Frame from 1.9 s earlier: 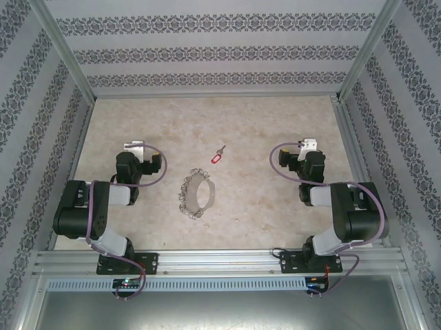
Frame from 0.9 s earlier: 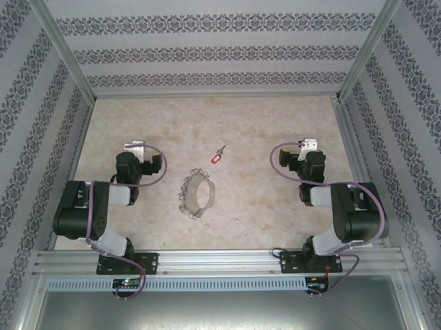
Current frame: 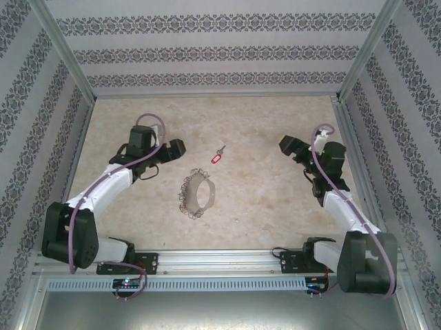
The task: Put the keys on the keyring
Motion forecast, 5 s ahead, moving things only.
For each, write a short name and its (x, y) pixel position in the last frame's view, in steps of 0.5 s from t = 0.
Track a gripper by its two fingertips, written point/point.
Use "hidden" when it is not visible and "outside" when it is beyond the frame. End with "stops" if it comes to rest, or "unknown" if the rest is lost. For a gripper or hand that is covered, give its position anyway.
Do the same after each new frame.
metal disc with keyrings: (197, 194) (197, 194) (197, 194) (197, 194) (197, 194) (197, 194) (197, 194) (197, 194) (199, 194) (203, 195) (212, 188)
robot's left gripper: (164, 153)/(182, 147) (195, 178)/(204, 179) (203, 180)/(210, 182) (202, 177)/(209, 180) (205, 176)/(211, 178) (203, 176)/(209, 178) (203, 175)/(207, 176) (203, 178)/(207, 179) (205, 177)/(205, 177) (214, 177)/(214, 177) (222, 175)/(222, 175)
robot's right gripper: (282, 137)/(294, 143) (248, 160)/(260, 165) (247, 159)/(259, 165) (246, 158)/(258, 164) (246, 158)/(258, 164) (246, 156)/(257, 162) (246, 156)/(257, 162) (246, 156)/(257, 162) (245, 157)/(256, 162) (241, 159)/(256, 163) (239, 156)/(245, 156)

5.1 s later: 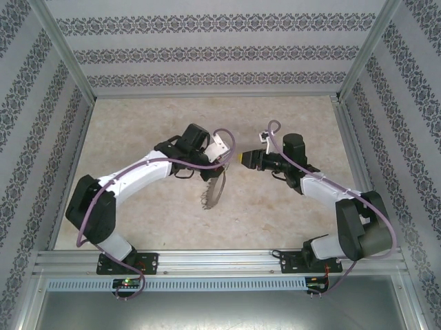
metal disc with keyrings: (214, 186) (231, 168) (232, 165) (233, 162) (229, 162) (234, 158) (235, 152) (231, 141) stops
robot's left gripper: (223, 170)/(223, 171) (226, 154)/(226, 154) (229, 150)/(229, 150) (230, 147)/(230, 148) (230, 148)/(230, 148) (222, 139)/(225, 145) (216, 120)/(219, 124) (219, 117)/(222, 120) (226, 117)/(228, 120) stops
robot's right gripper: (238, 156)/(244, 155) (238, 147)/(241, 145) (238, 145)/(240, 142) (233, 146)/(235, 143) (233, 146)/(233, 146) (233, 143)/(233, 143) (235, 133)/(235, 133) (236, 121)/(236, 121) (233, 116)/(233, 116) stops

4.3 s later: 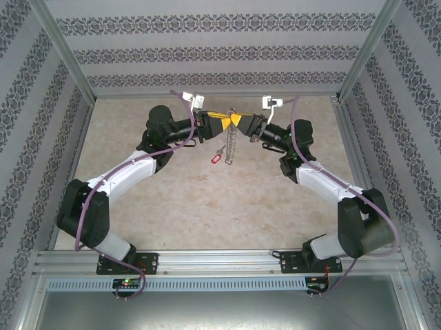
metal disc with keyrings: (232, 137) (232, 138) (233, 139) (234, 140) (231, 148) (229, 152) (230, 151) (228, 141) (232, 139) (231, 138) (228, 137)
robot's left gripper: (228, 118)/(230, 120) (228, 117)/(229, 118) (228, 115)/(228, 115) (229, 118)/(229, 118) (228, 128)/(228, 128) (228, 132)/(228, 132) (229, 132)/(229, 132) (222, 124)/(226, 132) (217, 108)/(220, 112) (222, 108)/(224, 112) (226, 112)/(227, 115)
robot's right gripper: (232, 116)/(232, 116) (231, 116)/(231, 116) (231, 116)/(231, 116) (234, 115)/(236, 113) (244, 118)/(245, 116) (234, 132)/(234, 129) (231, 133)/(231, 132) (233, 125)/(233, 125) (237, 115)/(237, 115) (233, 116)/(233, 116) (232, 116)/(232, 116)

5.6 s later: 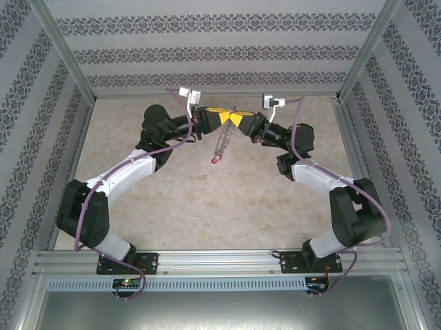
metal disc with keyrings: (225, 134) (229, 136) (223, 143) (220, 146) (219, 147) (219, 148) (219, 148) (228, 150) (227, 142) (224, 137) (226, 133)
robot's left gripper: (228, 114)/(229, 114) (230, 120)/(230, 120) (227, 129)/(227, 129) (227, 129)/(227, 129) (227, 131)/(227, 131) (227, 131)/(227, 131) (227, 132)/(227, 132) (227, 130)/(227, 130) (220, 116)/(225, 123) (218, 114)/(220, 117) (220, 109)/(221, 111)
robot's right gripper: (231, 116)/(231, 116) (247, 113)/(246, 111) (242, 123)/(241, 121) (233, 132)/(232, 129) (233, 130)/(232, 128) (233, 130)/(232, 128) (232, 130)/(231, 129) (230, 131)/(230, 131) (230, 126)/(230, 126) (232, 112)/(232, 112) (230, 112)/(230, 112)

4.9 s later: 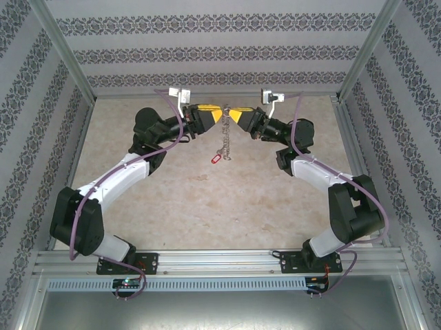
metal disc with keyrings: (226, 133) (226, 135) (225, 135) (232, 125) (234, 141) (225, 160) (217, 156) (203, 149) (198, 150) (196, 156) (197, 158)
robot's left gripper: (219, 109)/(221, 111) (222, 110)/(223, 112) (226, 114)/(227, 116) (227, 114)/(227, 114) (228, 122)/(228, 122) (220, 136)/(220, 136) (215, 141)/(215, 141) (202, 136)/(202, 136) (193, 138)/(193, 138) stops
robot's right gripper: (230, 112)/(230, 112) (230, 112)/(230, 112) (230, 112)/(230, 111) (230, 111)/(230, 111) (233, 113)/(232, 110) (247, 110)/(247, 110) (244, 118)/(245, 122) (226, 135)/(232, 140) (218, 153)/(224, 155) (218, 154)/(223, 155) (222, 149)/(227, 150)

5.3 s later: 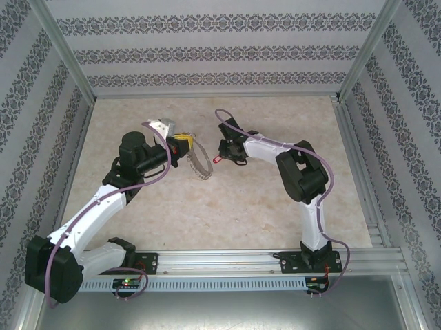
metal disc with keyrings: (199, 157) (198, 153) (200, 153) (202, 152) (208, 151) (226, 150) (230, 157) stops
key with red tag: (220, 155) (221, 156) (230, 146) (238, 136) (245, 128) (245, 128) (240, 135) (237, 139) (234, 143) (237, 143) (246, 140)
robot's left gripper: (191, 138)/(191, 138) (192, 138)/(192, 138) (192, 139)/(192, 139) (193, 135)/(193, 135) (205, 134)/(205, 134) (221, 133)/(221, 133) (226, 139)/(226, 139) stops
robot's right gripper: (224, 154)/(229, 155) (223, 152)/(227, 153) (225, 152)/(225, 152) (238, 131)/(238, 131) (245, 122)/(246, 122) (246, 121)/(246, 121) (242, 127)/(242, 127) (232, 137)/(232, 137) (231, 136)/(231, 136) (230, 135)/(230, 135) (243, 132)/(243, 132)

